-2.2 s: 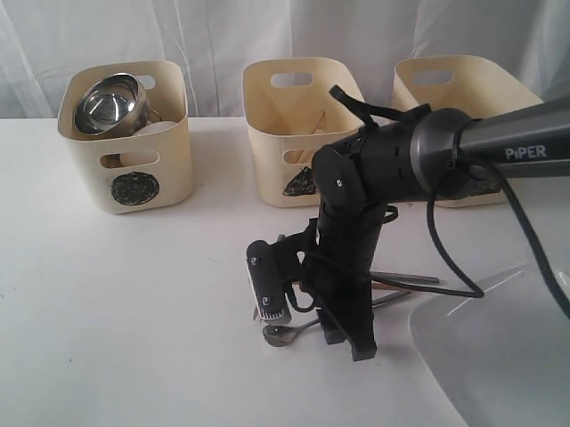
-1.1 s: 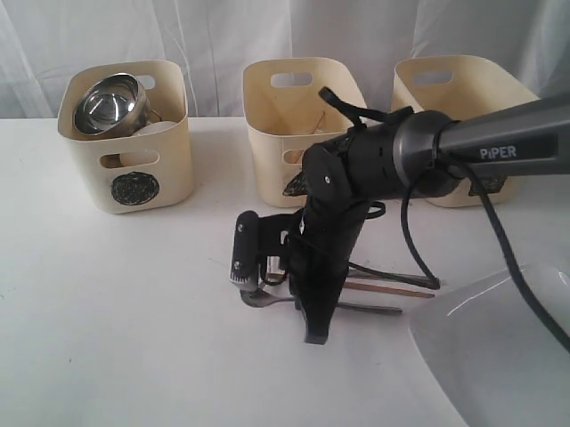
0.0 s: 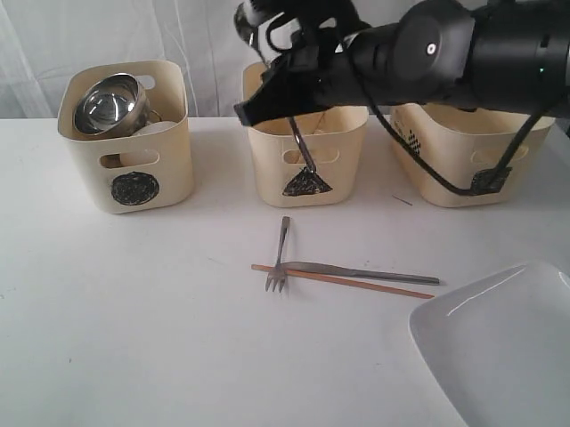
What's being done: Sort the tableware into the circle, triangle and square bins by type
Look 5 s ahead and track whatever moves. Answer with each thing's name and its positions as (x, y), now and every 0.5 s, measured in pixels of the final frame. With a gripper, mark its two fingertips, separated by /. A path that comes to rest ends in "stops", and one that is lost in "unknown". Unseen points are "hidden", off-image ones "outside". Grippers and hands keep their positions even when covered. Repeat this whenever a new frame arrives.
metal spoon: (276, 89) (328, 46) (308, 71) hidden hidden hidden hidden hidden hidden hidden hidden
metal fork: (281, 255) (281, 255) (281, 255) (281, 255) (281, 255) (281, 255) (281, 255) (281, 255) (279, 255) (277, 255) (267, 242)
robot's right gripper: (264, 91)/(268, 88) (318, 25)/(322, 24) (295, 50)/(321, 44) (320, 186)/(335, 160) (283, 210)/(311, 205) (263, 227)/(291, 227) (282, 240)/(307, 239) (269, 242)/(298, 241) (268, 250)/(297, 248) (271, 250)/(276, 250) (258, 246)/(264, 245)

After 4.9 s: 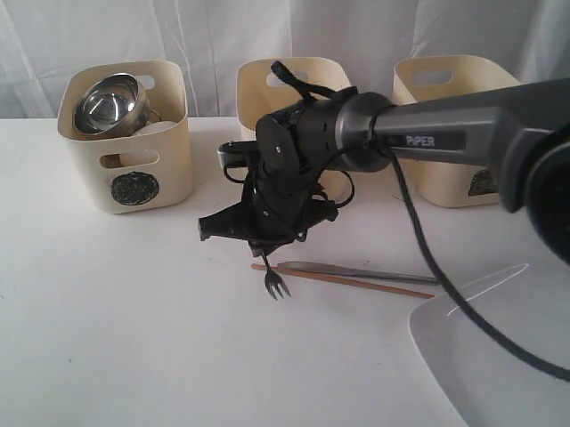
metal fork: (265, 254) (279, 190) (311, 74) (295, 72) hidden hidden hidden hidden hidden hidden hidden
wooden chopstick: (343, 281) (343, 281) (343, 281) (343, 281) (343, 281) (343, 281) (343, 281) (343, 281) (340, 288) (332, 295) (299, 247)
robot's right gripper: (259, 250)/(264, 249) (270, 179)/(276, 178) (303, 63)/(309, 63) (289, 64)/(294, 63) (280, 82)/(294, 78) (353, 244)/(354, 228) (344, 290)/(343, 264) (344, 298)/(342, 273) (347, 307)/(344, 276) (344, 305)/(344, 300) (300, 267)/(302, 262)

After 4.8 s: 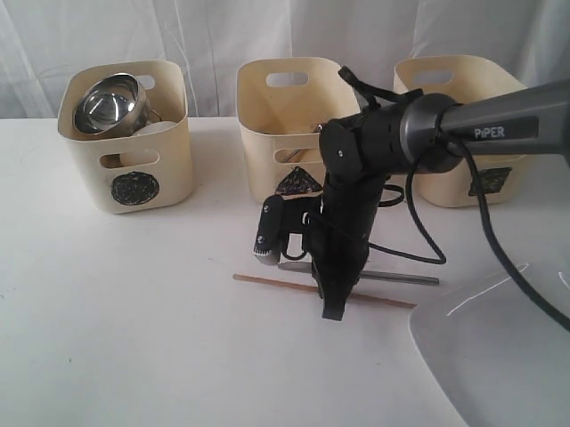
wooden chopstick: (324, 291) (260, 181) (270, 147) (280, 114) (290, 80) (300, 107) (293, 139) (289, 147) stops
robot's right gripper: (330, 297)/(331, 292) (265, 197)/(268, 193) (309, 60)/(314, 58) (294, 28)/(299, 27) (277, 41)/(295, 35) (263, 42)/(293, 31) (286, 115)/(306, 95) (344, 192)/(353, 165) (342, 223)/(342, 188) (351, 277)/(348, 241) (380, 273)/(378, 238)

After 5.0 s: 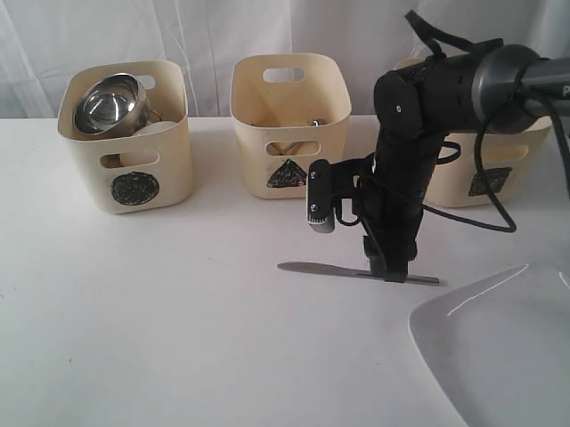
metal table knife: (358, 273) (358, 273) (358, 273) (358, 273) (355, 274) (305, 251) (276, 85) (313, 23) (296, 35) (283, 79) (278, 148)
robot's right gripper: (380, 273)/(378, 238) (389, 290)/(387, 256) (374, 290)/(374, 259) (373, 295)/(373, 264) (369, 285)/(369, 278) (323, 264)/(324, 257) (290, 114)/(296, 107) (316, 20)/(325, 16) (293, 47)/(301, 44) (274, 70)/(291, 62) (279, 82)/(298, 71)

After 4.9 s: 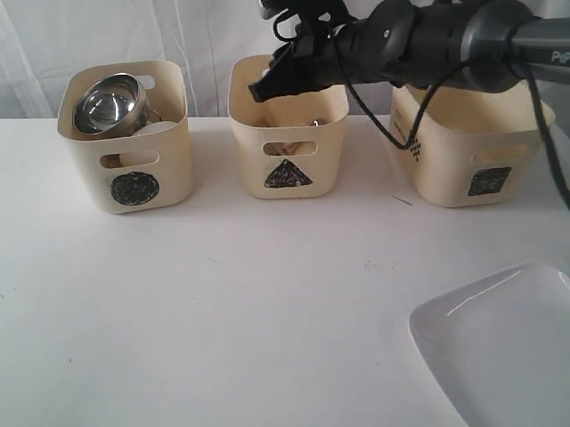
white square plate: (520, 356) (520, 356) (520, 356) (520, 356) (520, 356) (520, 356) (520, 356) (520, 356) (519, 354) (518, 350) (514, 340)
robot's right gripper: (273, 73)/(292, 62) (347, 206)/(379, 178) outside/(473, 389) (448, 399)/(480, 355) (423, 421)/(456, 378) (417, 404)/(447, 363) (419, 386)/(447, 346) (429, 381)/(458, 342) (439, 380)/(461, 350) (444, 376)/(450, 369) (417, 347)/(423, 342)

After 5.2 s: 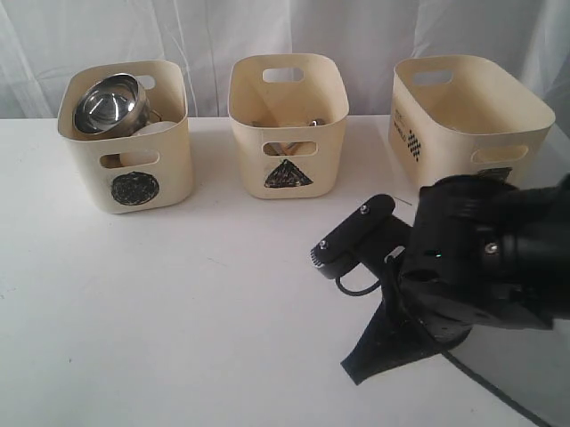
white square plate: (511, 329) (497, 308) (478, 292) (443, 271) (395, 185) (419, 76) (451, 25) (460, 21) (456, 37) (465, 48) (479, 52)
robot's right gripper: (414, 330)/(419, 326) (412, 287)/(415, 284) (413, 274)/(417, 271) (392, 242)/(396, 240) (342, 192)/(345, 188) (369, 55)/(373, 51) outside outside (394, 7)/(397, 4) (406, 26)/(409, 24) (422, 21)/(425, 19)

